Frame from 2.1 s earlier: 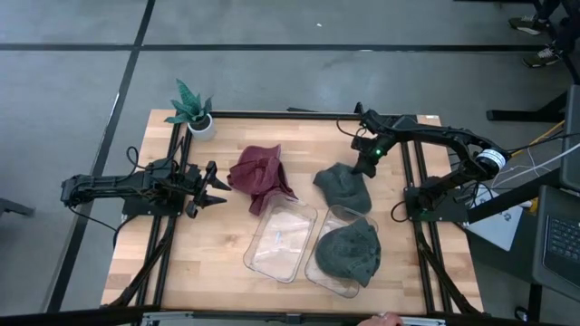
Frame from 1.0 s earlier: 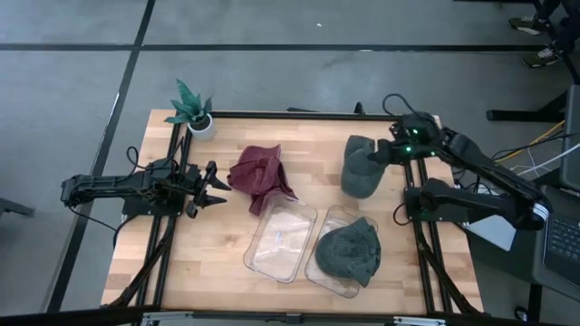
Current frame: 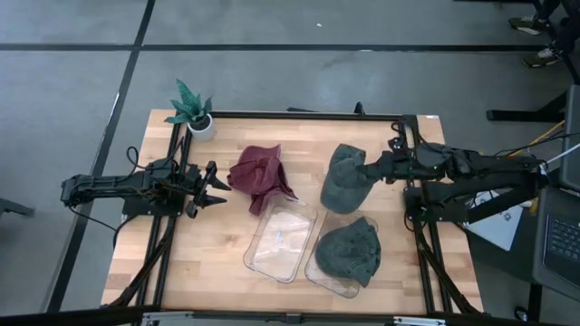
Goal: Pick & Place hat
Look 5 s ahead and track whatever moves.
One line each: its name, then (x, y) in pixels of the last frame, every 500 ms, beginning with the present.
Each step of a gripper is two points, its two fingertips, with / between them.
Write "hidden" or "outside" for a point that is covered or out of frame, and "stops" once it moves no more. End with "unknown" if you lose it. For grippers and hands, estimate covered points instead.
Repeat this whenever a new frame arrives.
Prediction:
dark green cap: (346, 179) (336, 203) (321, 208) (321, 210) (333, 218) (345, 232) (339, 229) (343, 239) (343, 241) (342, 246) (341, 252)
robot's right gripper: (356, 168)/(356, 168) (348, 200)/(348, 200) (334, 204)/(334, 204) (327, 190)/(327, 190) (337, 200)/(337, 200) (346, 216)/(346, 216) (342, 223)/(342, 223) (362, 236)/(362, 236) (351, 225)/(351, 225) (350, 235)/(351, 235) (348, 257)/(350, 257)

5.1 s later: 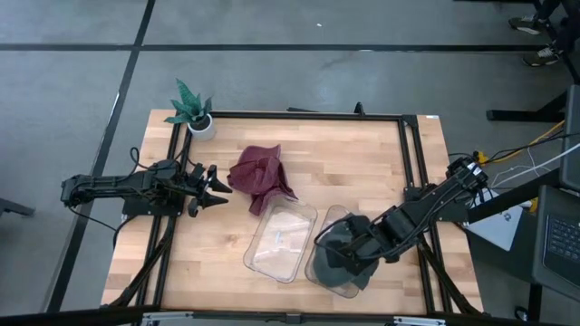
dark green cap: (341, 253) (342, 251) (343, 250) (343, 250) (343, 250) (343, 250) (343, 250) (343, 250) (346, 244) (350, 235) (353, 229)
robot's right gripper: (347, 262)/(349, 262) (347, 272)/(361, 270) (345, 267)/(356, 260) (369, 242)/(371, 229) (367, 228)/(364, 214) (365, 231)/(362, 217) (374, 236)/(369, 222) (365, 239)/(359, 227) (355, 242)/(350, 231) (352, 232)/(352, 230) (363, 212)/(362, 210)

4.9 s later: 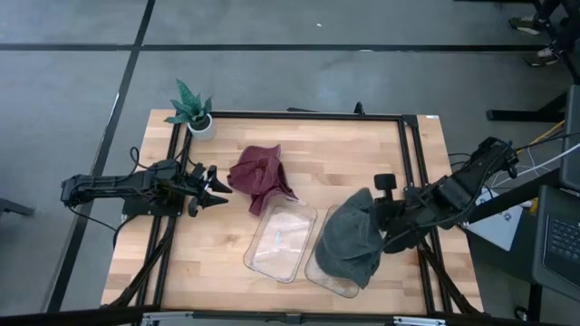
dark green cap: (353, 227) (356, 237) (350, 242) (345, 246) (342, 249) (342, 251) (343, 253) stops
robot's right gripper: (361, 214)/(361, 212) (363, 222)/(363, 220) (358, 228)/(358, 226) (343, 245)/(343, 243) (346, 240)/(346, 238) (360, 249)/(360, 246) (369, 259)/(367, 246) (348, 254)/(347, 242) (353, 251)/(353, 251) (361, 252)/(361, 252) (361, 220)/(361, 219)

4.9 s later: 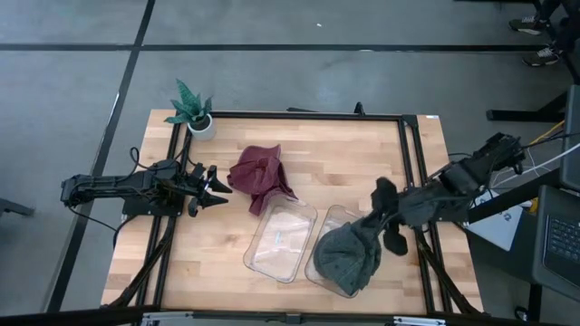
robot's right gripper: (360, 226)/(360, 225) (359, 214)/(359, 212) (347, 191)/(347, 190) (329, 181)/(330, 180) (326, 178)/(326, 176) (349, 163)/(349, 161) (382, 163)/(382, 162) (402, 149)/(402, 147) (398, 149)/(398, 147) (378, 167)/(378, 165) (366, 189)/(366, 188)

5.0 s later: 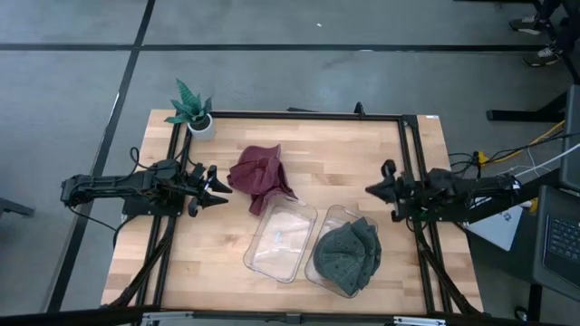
robot's left gripper: (232, 193)/(228, 201) (232, 193)/(228, 201) (232, 193)/(228, 201) (232, 189)/(229, 198) (233, 188)/(229, 192) (230, 191)/(225, 197) (228, 176)/(228, 185) (238, 187)/(237, 198) (247, 192)/(246, 202) (254, 188)/(253, 198) (259, 179)/(259, 189)

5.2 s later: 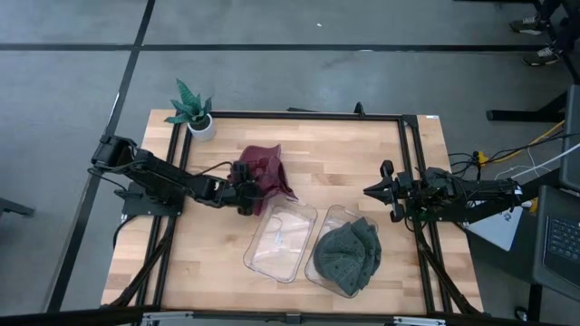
maroon cap: (256, 170) (253, 173) (250, 175) (246, 176) (242, 176) (246, 173) (247, 168) (251, 184) (254, 200) (264, 215) (270, 218)
robot's left gripper: (259, 177)/(260, 186) (259, 183)/(259, 184) (253, 190)/(253, 191) (246, 187)/(246, 187) (245, 189)/(245, 189) (242, 174)/(242, 174) (248, 151)/(248, 151) (247, 161)/(247, 161) (252, 189)/(252, 189) (268, 212)/(268, 212) (280, 218)/(280, 218)

